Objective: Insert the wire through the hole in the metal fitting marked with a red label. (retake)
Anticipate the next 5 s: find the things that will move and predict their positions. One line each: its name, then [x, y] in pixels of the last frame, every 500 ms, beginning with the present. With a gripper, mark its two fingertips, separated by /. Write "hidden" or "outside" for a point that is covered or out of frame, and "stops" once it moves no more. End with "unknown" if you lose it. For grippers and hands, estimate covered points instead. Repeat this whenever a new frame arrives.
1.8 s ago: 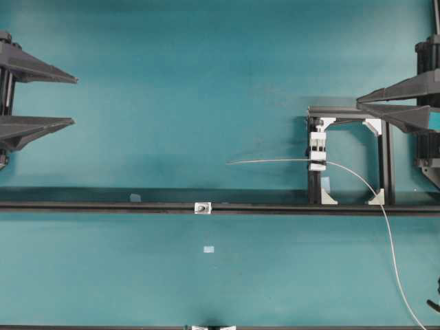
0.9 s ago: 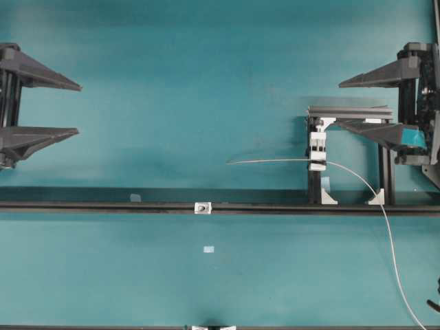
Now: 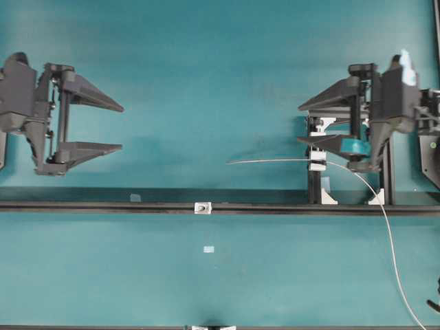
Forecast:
thin white wire: [368, 186] [368, 186] [368, 186] [368, 186] [368, 186] [368, 186] [368, 186] [368, 186] [368, 186] [355, 189] [348, 191]
robot's left gripper: [123, 113]/[122, 149] [135, 118]/[134, 152] [142, 120]/[141, 153] [144, 121]/[143, 154] [144, 121]/[144, 154] [144, 121]/[144, 154] [144, 121]/[144, 154] [144, 121]/[144, 154] [144, 122]/[143, 154] [144, 118]/[143, 151] [140, 115]/[139, 149]
robot's right gripper: [304, 143]/[305, 108] [277, 152]/[279, 119] [270, 160]/[273, 128] [265, 165]/[268, 134] [259, 167]/[262, 136] [258, 167]/[261, 137] [258, 167]/[261, 137] [259, 153]/[259, 152] [257, 152]/[258, 151] [262, 143]/[262, 142] [268, 137]/[268, 136]

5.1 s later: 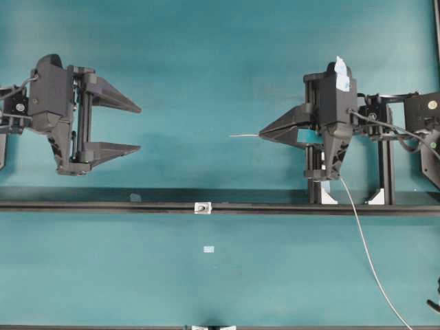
thin white wire: [348, 191] [352, 196] [349, 202] [339, 212] [332, 217] [328, 220] [325, 223] [325, 223] [325, 224] stops
robot's left gripper: [140, 115]/[139, 149] [144, 133]/[141, 167] [155, 144]/[152, 177] [159, 154]/[155, 186] [173, 175]/[167, 207] [177, 181]/[170, 212] [181, 191]/[174, 222] stops
robot's right gripper: [268, 137]/[268, 136] [274, 154]/[274, 153] [267, 170]/[267, 169] [265, 190]/[265, 189] [259, 204]/[259, 203] [259, 211]/[259, 210] [257, 213]/[257, 212] [257, 215]/[258, 214] [256, 215]/[256, 214] stops

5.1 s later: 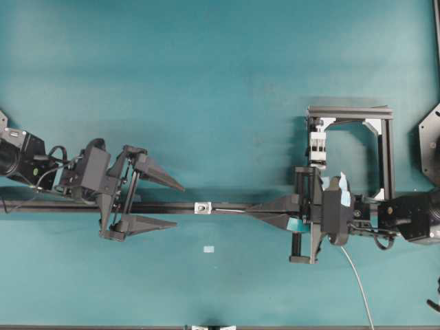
thin white wire: [322, 225] [319, 226] [312, 229] [300, 233] [291, 235] [288, 236] [286, 236] [286, 237] [286, 237] [287, 238] [281, 236]
robot's left gripper: [182, 192]/[175, 223] [184, 193]/[177, 224] [184, 193]/[178, 224] [184, 193]/[178, 224] [185, 193]/[178, 224] [185, 193]/[178, 224] [188, 197]/[182, 224] [186, 212]/[186, 212] stops
robot's right gripper: [253, 216]/[253, 215] [251, 218]/[251, 217] [244, 216]/[244, 215] [233, 212]/[233, 211] [226, 213]/[226, 212] [220, 214]/[220, 213] [219, 214]/[220, 213] [219, 214]/[219, 213] [219, 214]/[220, 213] [220, 216]/[220, 212] [217, 236]/[221, 198]

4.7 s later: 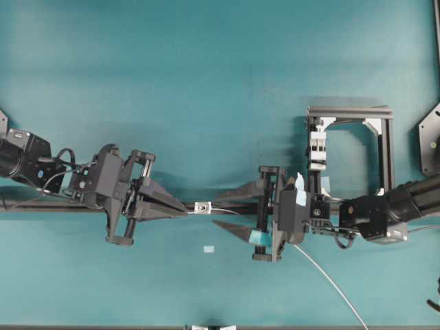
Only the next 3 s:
thin white wire: [287, 238] [277, 234] [268, 230] [259, 226] [255, 225] stops
robot's left gripper: [185, 214]/[185, 214] [185, 214]/[185, 214] [153, 213]/[153, 213] [125, 208]/[125, 208] [113, 206]/[113, 206] [113, 206]/[113, 207] [121, 199]/[116, 217]

